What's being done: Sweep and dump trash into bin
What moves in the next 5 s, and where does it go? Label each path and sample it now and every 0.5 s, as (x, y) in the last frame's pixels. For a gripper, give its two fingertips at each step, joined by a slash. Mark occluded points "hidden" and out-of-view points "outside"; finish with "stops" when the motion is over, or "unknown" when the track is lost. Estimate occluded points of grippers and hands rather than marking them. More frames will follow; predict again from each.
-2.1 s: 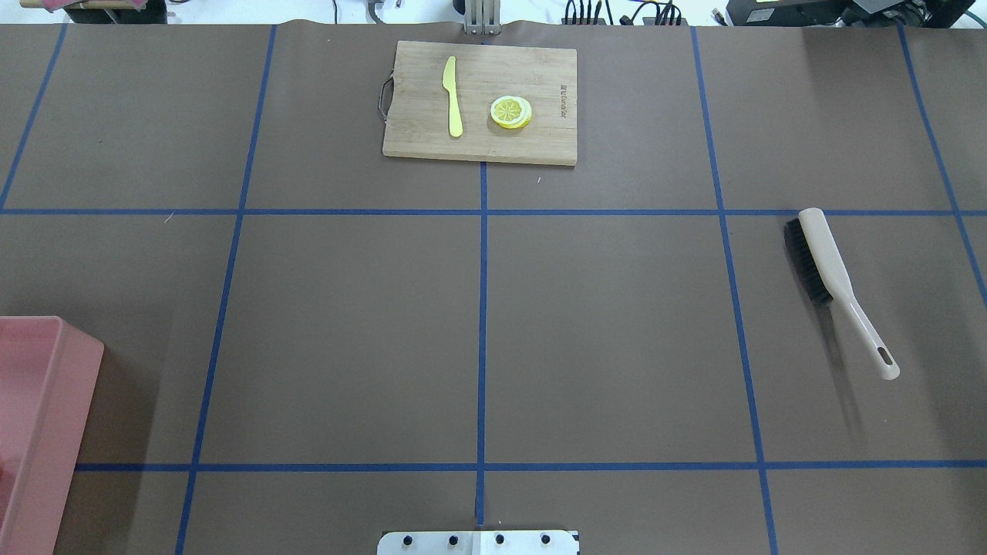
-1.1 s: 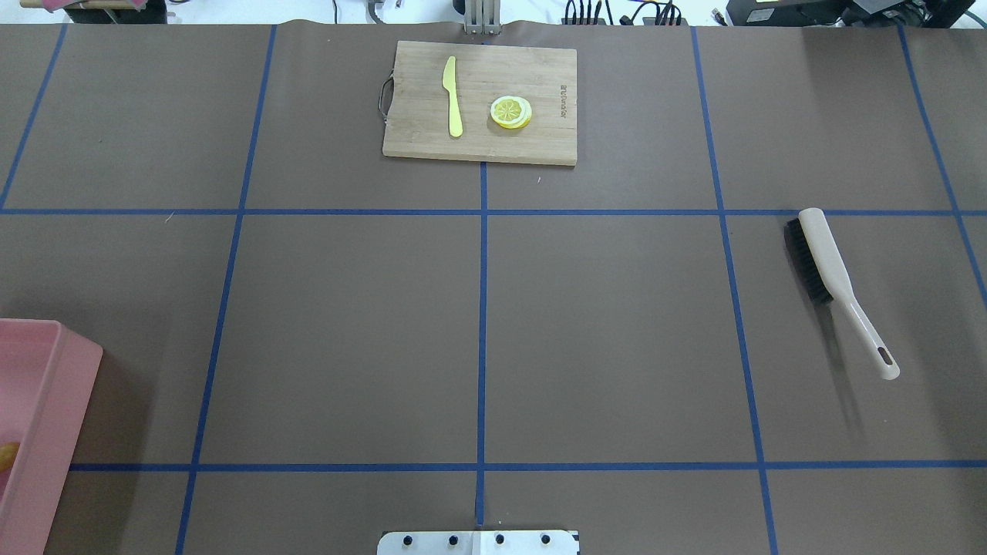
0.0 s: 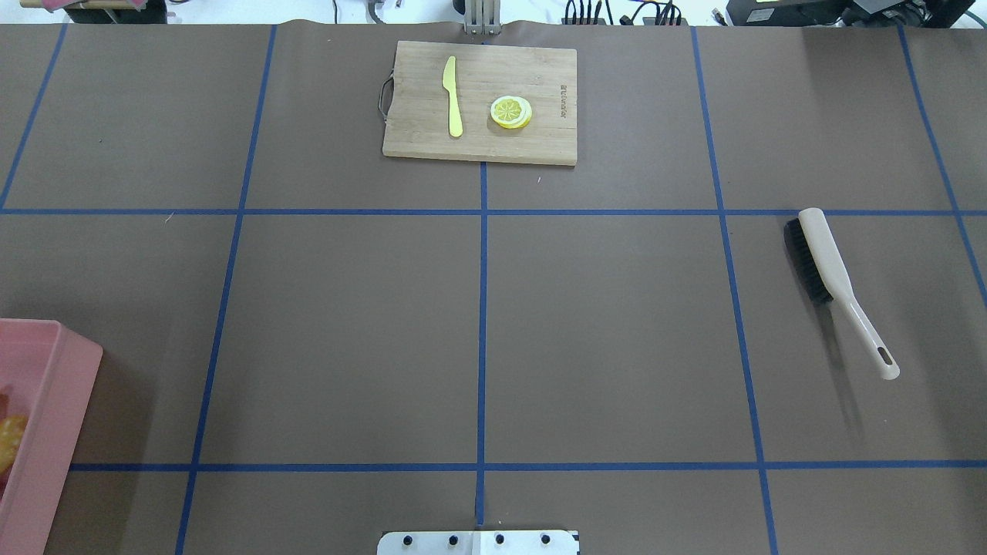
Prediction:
white dustpan: hidden hidden hidden hidden hidden hidden hidden (9, 230) (47, 188) (106, 157) (161, 169)
robot's left gripper: outside outside outside outside outside outside outside outside outside (25, 216)/(26, 217) (79, 174)/(79, 175)

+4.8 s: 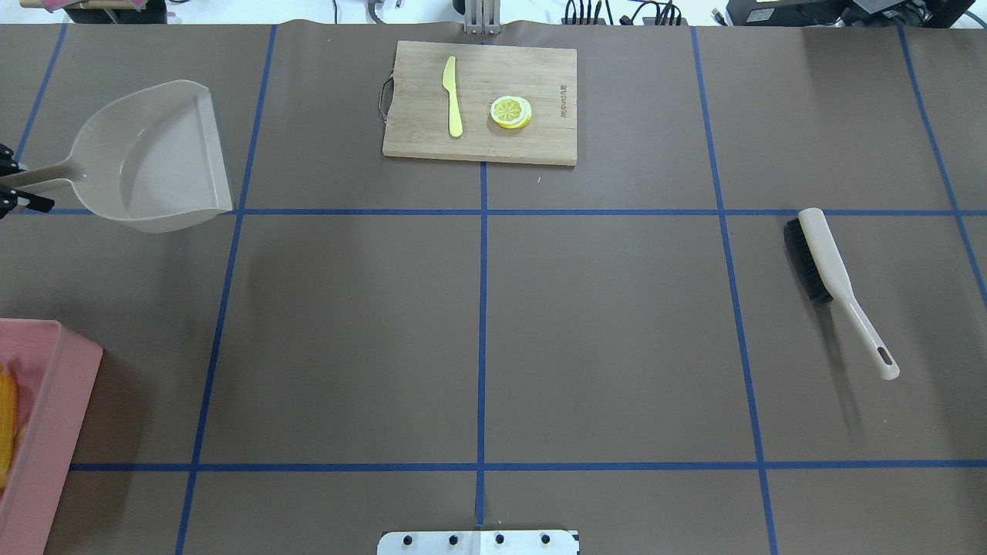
white dustpan: (139, 159) (192, 182) (244, 206) (297, 229) (308, 244) (315, 253) stops
robot's left gripper: (56, 197)/(56, 198) (127, 165)/(127, 166) (208, 212)/(208, 213) (235, 237)/(235, 238) (250, 229)/(244, 250) (250, 205)/(235, 259) (206, 148)/(207, 202) (95, 79)/(129, 120) outside outside outside

